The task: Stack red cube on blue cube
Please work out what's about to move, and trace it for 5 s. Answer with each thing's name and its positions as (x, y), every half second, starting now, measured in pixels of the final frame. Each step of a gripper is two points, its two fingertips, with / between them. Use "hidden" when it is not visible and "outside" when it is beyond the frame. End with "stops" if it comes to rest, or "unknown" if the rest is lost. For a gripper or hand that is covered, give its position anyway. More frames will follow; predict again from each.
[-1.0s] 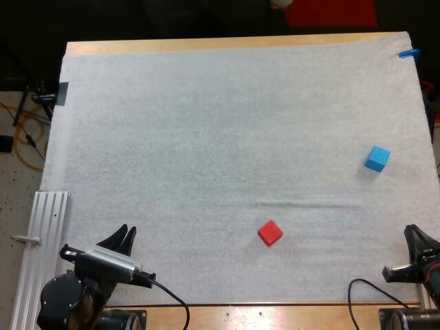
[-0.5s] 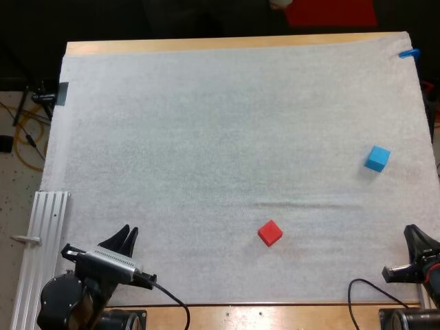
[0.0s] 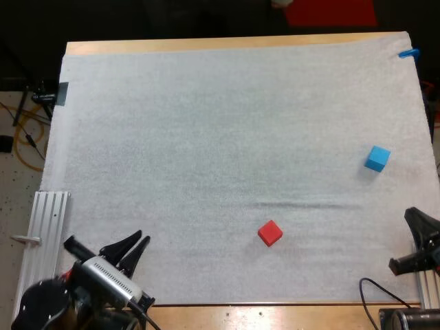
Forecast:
red cube: (270, 233) (270, 233) (270, 233) (270, 233) hidden hidden hidden hidden hidden hidden (379, 150)
robot's left gripper: (140, 238)/(145, 241) (168, 255)/(172, 260) (171, 251)/(175, 256) (171, 251)/(175, 256) (171, 251)/(175, 256) (171, 251)/(175, 256) (171, 251)/(175, 256) (171, 251)/(175, 256) (171, 251)/(175, 256) (165, 243)/(181, 265) (163, 249)/(179, 270)
robot's right gripper: (409, 212)/(409, 212) (379, 206)/(379, 206) (326, 218)/(326, 218) (286, 230)/(289, 219) (264, 238)/(280, 209) (260, 242)/(277, 216) (264, 226)/(274, 211) (294, 182)/(307, 168) (354, 155)/(371, 145) (374, 143)/(393, 136) (377, 147)/(396, 141)

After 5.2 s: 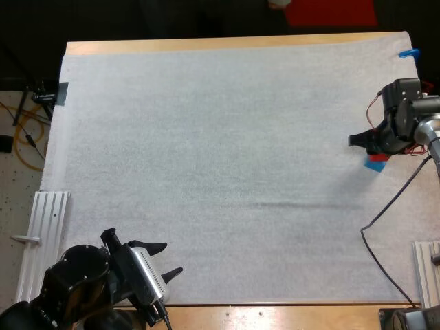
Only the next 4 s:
robot's left gripper: (163, 249)/(179, 270) (163, 249)/(179, 270) (163, 249)/(179, 270) (163, 249)/(179, 270) (160, 221)/(179, 240) (109, 153)/(136, 158) (70, 192)/(99, 193) (89, 248)/(116, 252) (105, 238)/(130, 241)
robot's right gripper: (373, 148)/(392, 143) (375, 147)/(393, 142) (374, 146)/(394, 142) (370, 146)/(399, 139) (377, 113)/(411, 101) (423, 103)/outside (431, 165)/outside (415, 236)/outside (401, 237)/(439, 229)

